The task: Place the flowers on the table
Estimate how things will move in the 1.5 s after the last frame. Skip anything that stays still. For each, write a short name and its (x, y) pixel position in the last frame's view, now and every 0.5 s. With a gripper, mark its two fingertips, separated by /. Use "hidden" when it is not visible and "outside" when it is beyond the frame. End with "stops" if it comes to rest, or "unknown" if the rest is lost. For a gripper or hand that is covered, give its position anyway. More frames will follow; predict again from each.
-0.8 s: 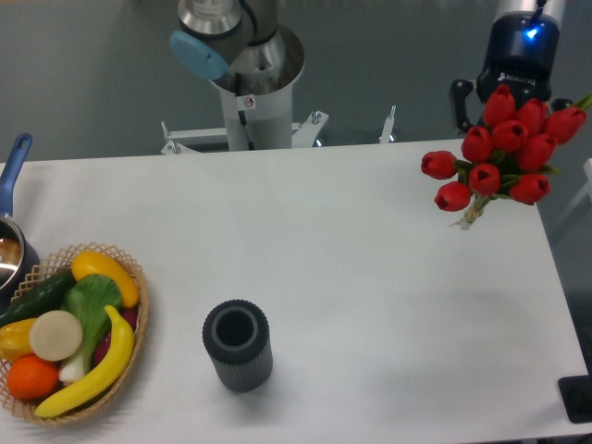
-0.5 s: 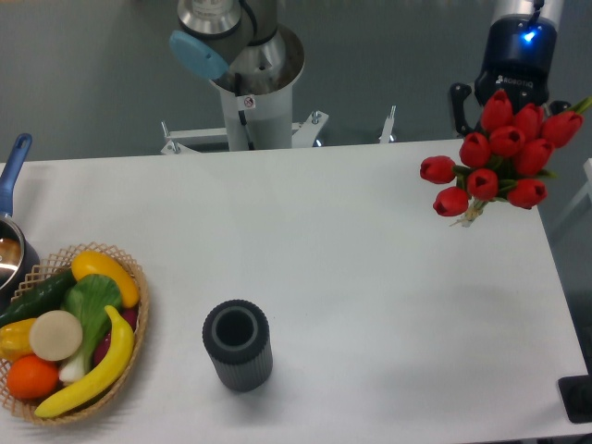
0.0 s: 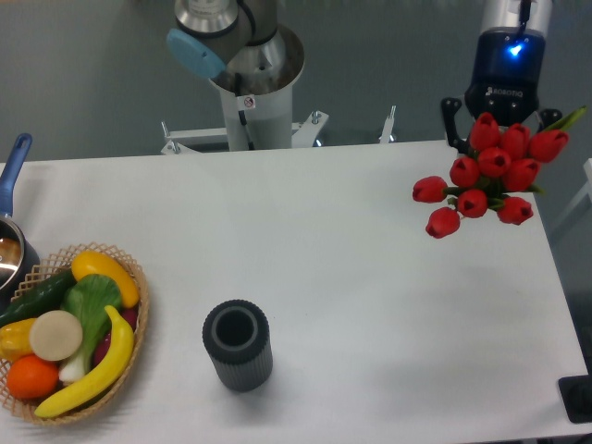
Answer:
bouquet of red tulips: (487, 176) (458, 207) (420, 230) (375, 313)
gripper: (504, 188)/(467, 183) (481, 204)/(445, 202) (450, 225)/(418, 221) (429, 228)/(401, 222)

